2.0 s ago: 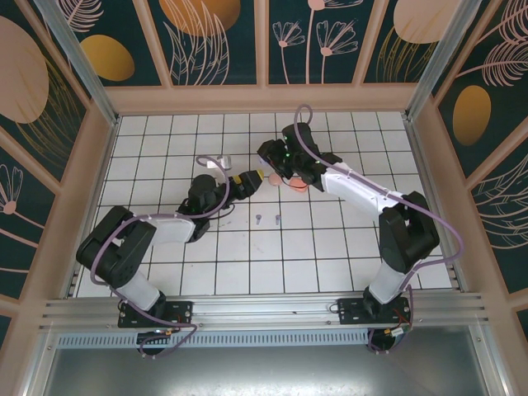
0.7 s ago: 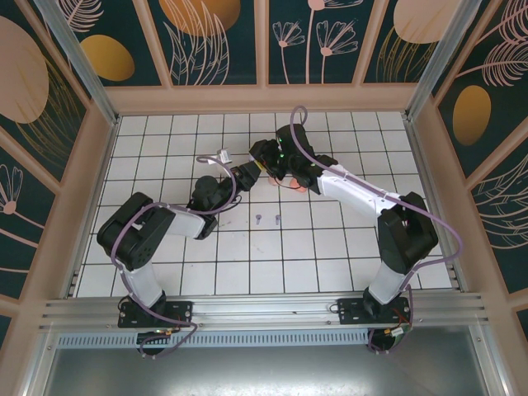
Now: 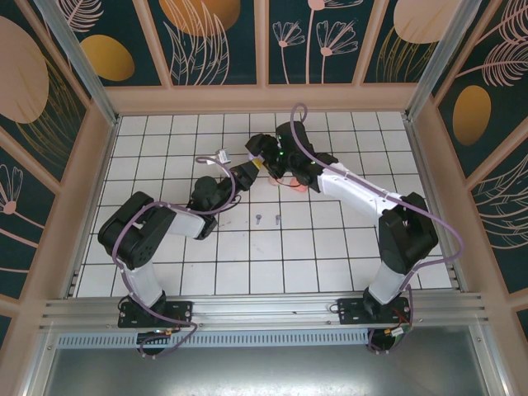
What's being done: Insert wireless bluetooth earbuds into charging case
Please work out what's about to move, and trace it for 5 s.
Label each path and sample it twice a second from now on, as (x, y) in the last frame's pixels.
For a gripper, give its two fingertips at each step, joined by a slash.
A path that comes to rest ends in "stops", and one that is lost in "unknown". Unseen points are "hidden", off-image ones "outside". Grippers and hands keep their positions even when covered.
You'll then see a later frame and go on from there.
purple charging case: (257, 159) (260, 160) (272, 166) (278, 168) (278, 168) (279, 168) (279, 167) (278, 167) (277, 166) (279, 167) (286, 171)
robot's left gripper: (257, 160)/(259, 160) (261, 164)/(263, 164) (277, 171)/(278, 172) (279, 173)/(280, 174) (279, 174)/(279, 174) (279, 172)/(279, 173) (279, 172)/(279, 173) (279, 172)/(279, 173) (278, 170)/(279, 171) (277, 169)/(279, 171) (264, 168)/(274, 172)
robot's right gripper: (248, 145)/(262, 159) (278, 133)/(292, 148) (302, 160)/(318, 171) (283, 170)/(299, 174) (288, 170)/(303, 174) (290, 172)/(304, 174) (286, 172)/(296, 172) (283, 170)/(292, 170) (283, 167)/(284, 167) (285, 166)/(285, 166) (293, 170)/(293, 170)

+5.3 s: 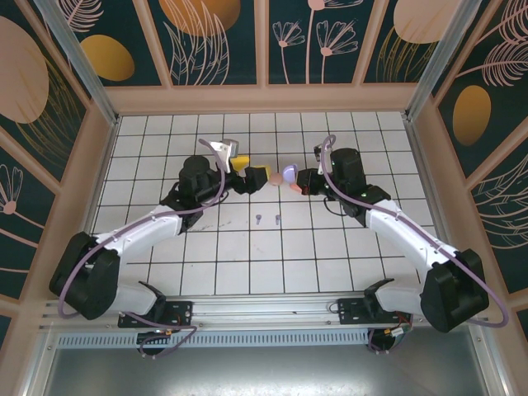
purple charging case: (290, 174) (287, 178) (282, 183) (277, 189) (274, 192) (273, 192) (273, 192) (273, 191) (273, 190) (271, 187) (261, 176)
robot's left gripper: (249, 158)/(269, 166) (237, 161)/(261, 174) (246, 181)/(261, 197) (257, 192)/(265, 203) (265, 192)/(270, 201) (268, 195)/(272, 203) (270, 197)/(273, 203) (270, 197)/(272, 201) (273, 197)/(275, 202) (273, 198)/(275, 201) (264, 183)/(267, 186)
robot's right gripper: (298, 174)/(298, 174) (295, 176)/(295, 176) (283, 185)/(283, 185) (284, 186)/(284, 186) (280, 190)/(280, 190) (279, 191)/(279, 191) (279, 190)/(279, 190) (279, 190)/(279, 190) (279, 189)/(279, 189) (279, 189)/(279, 189) (293, 173)/(309, 165)

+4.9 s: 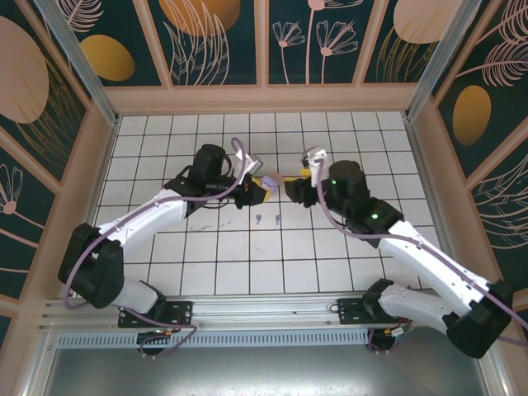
purple charging case: (269, 184) (240, 155) (230, 152) (221, 150) (212, 149) (211, 148) (211, 148) (212, 148) (220, 151) (238, 160) (251, 176)
robot's left gripper: (268, 189)/(271, 192) (241, 158)/(246, 161) (222, 151)/(227, 153) (214, 149)/(219, 150) (213, 150)/(219, 151) (213, 150)/(219, 151) (213, 150)/(219, 151) (213, 150)/(219, 151) (220, 149)/(225, 151) (241, 163)/(246, 167) (255, 178)/(258, 183)
robot's right gripper: (286, 178)/(300, 169) (294, 175)/(312, 172) (273, 191)/(289, 191) (256, 205)/(268, 205) (253, 211)/(263, 210) (253, 213)/(263, 213) (254, 215)/(262, 215) (257, 215)/(261, 215) (271, 183)/(274, 183) (290, 158)/(293, 158) (279, 147)/(282, 147)

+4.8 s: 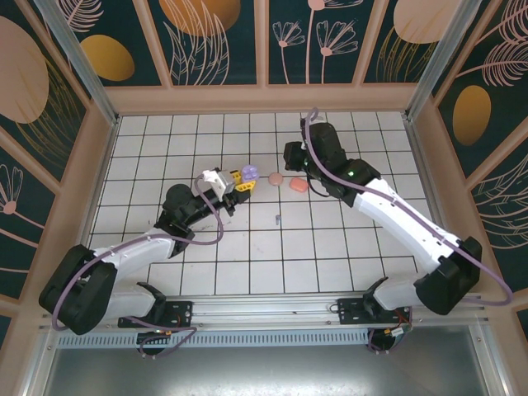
purple charging case: (249, 174) (254, 179) (255, 181) stops
robot's left gripper: (251, 175)/(255, 180) (258, 180)/(260, 187) (259, 183)/(261, 189) stops
robot's right gripper: (288, 147)/(292, 147) (265, 164)/(268, 163) (258, 168)/(261, 167) (256, 171)/(259, 170) (258, 170)/(260, 169) (264, 165)/(266, 164) (259, 170)/(261, 169) (257, 173)/(259, 172) (258, 174)/(260, 173) (257, 177)/(258, 176) (250, 177)/(251, 176)

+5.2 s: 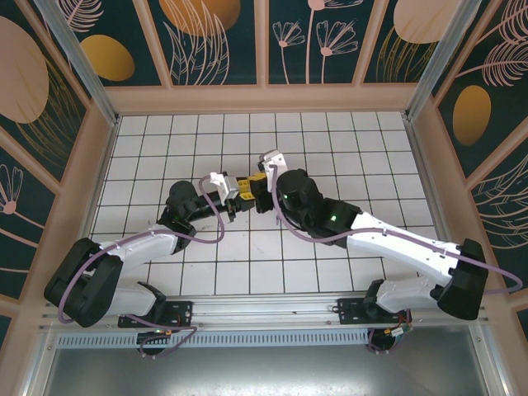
purple charging case: (256, 183) (255, 181) (255, 181) (255, 181) (254, 181) (254, 179) (255, 177) (251, 175) (245, 173) (241, 171) (240, 170)
purple earbud: hidden (257, 177) (255, 178) (254, 178) hidden hidden (254, 174) (250, 173) (244, 170) (239, 169) (238, 168)
robot's left gripper: (260, 185)/(262, 191) (260, 183)/(262, 190) (260, 183)/(262, 190) (260, 183)/(262, 190) (259, 183)/(261, 189) (259, 183)/(261, 189) (258, 177)/(260, 184) (253, 176)/(256, 182) (249, 172)/(252, 177) (241, 169)/(245, 174) (240, 168)/(245, 173)
robot's right gripper: (252, 177)/(253, 176) (261, 175)/(262, 174) (258, 176)/(259, 176) (259, 175)/(260, 174) (255, 176)/(255, 176) (247, 182)/(258, 175) (277, 158)/(299, 154) (295, 183)/(315, 187) (285, 199)/(302, 201) (278, 209)/(290, 210) (275, 214)/(285, 214)

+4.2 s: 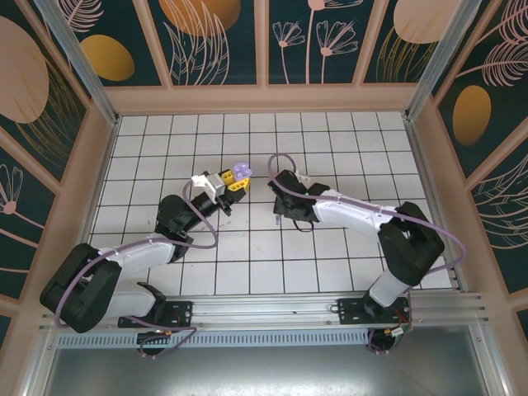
purple charging case: (242, 172) (241, 171) (239, 170) (239, 170) (240, 172) (242, 173) (245, 167) stops
robot's left gripper: (244, 172)/(248, 177) (241, 169)/(245, 174) (240, 169)/(245, 173) (241, 169)/(245, 174) (243, 171)/(247, 176) (245, 174)/(249, 179) (250, 165)/(254, 170) stops
robot's right gripper: (281, 204)/(297, 207) (275, 211)/(287, 212) (274, 214)/(283, 214) (276, 213)/(280, 213) (276, 193)/(280, 193) (282, 158)/(287, 159) (270, 149)/(275, 149) (259, 150)/(263, 149) (255, 149)/(259, 149) (255, 151)/(259, 150) (250, 154)/(253, 153)

